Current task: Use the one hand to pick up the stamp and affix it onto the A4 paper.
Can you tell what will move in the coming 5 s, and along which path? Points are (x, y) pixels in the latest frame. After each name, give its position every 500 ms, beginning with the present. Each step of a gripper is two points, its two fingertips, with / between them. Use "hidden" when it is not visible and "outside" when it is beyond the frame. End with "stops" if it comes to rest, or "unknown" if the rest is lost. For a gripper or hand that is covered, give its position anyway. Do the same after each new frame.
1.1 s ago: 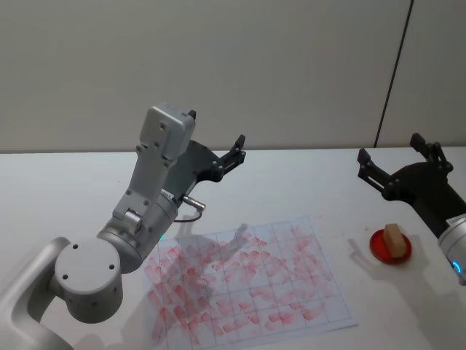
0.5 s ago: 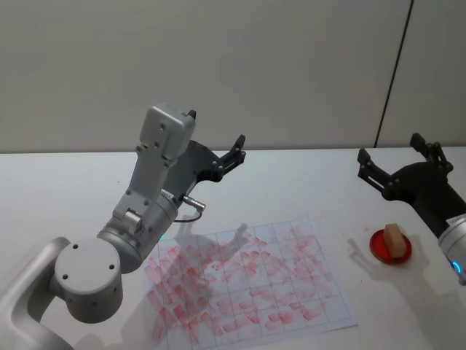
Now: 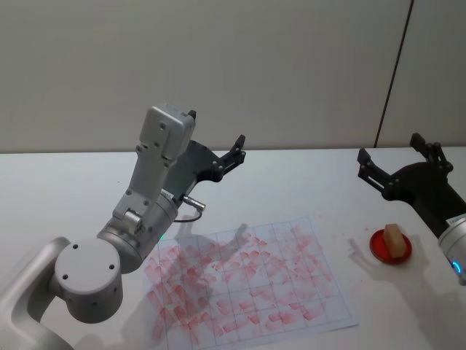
wooden stamp: (394, 241) (394, 241) (394, 241) (394, 241) (394, 241) (394, 237) (378, 227) (335, 216) (302, 232) (293, 247) (291, 252)
robot's right gripper: (361, 156)/(411, 141) (366, 166)/(417, 154) (374, 197)/(425, 189) (375, 227)/(424, 221) (376, 238)/(414, 233) (390, 242)/(405, 240) (380, 222)/(391, 220) (333, 213)/(344, 210) (296, 236)/(305, 232) (288, 251)/(298, 247) (287, 259)/(296, 254)

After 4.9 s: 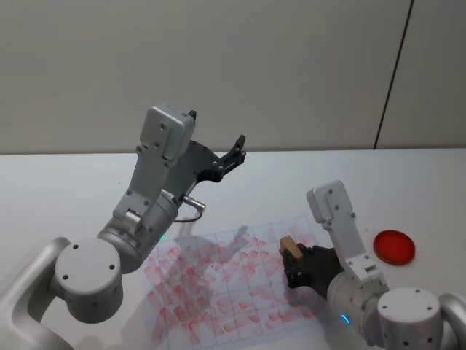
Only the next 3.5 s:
wooden stamp: (291, 252) (291, 253) (299, 235) (320, 197) (368, 189) (399, 212) (399, 222) (398, 232)
robot's right gripper: (287, 258)/(296, 254) (288, 263)/(298, 259) (292, 250)/(301, 246) (315, 196)/(325, 193) (366, 193)/(377, 192) (398, 219)/(409, 218) (401, 232)/(412, 231) (390, 236)/(406, 234)

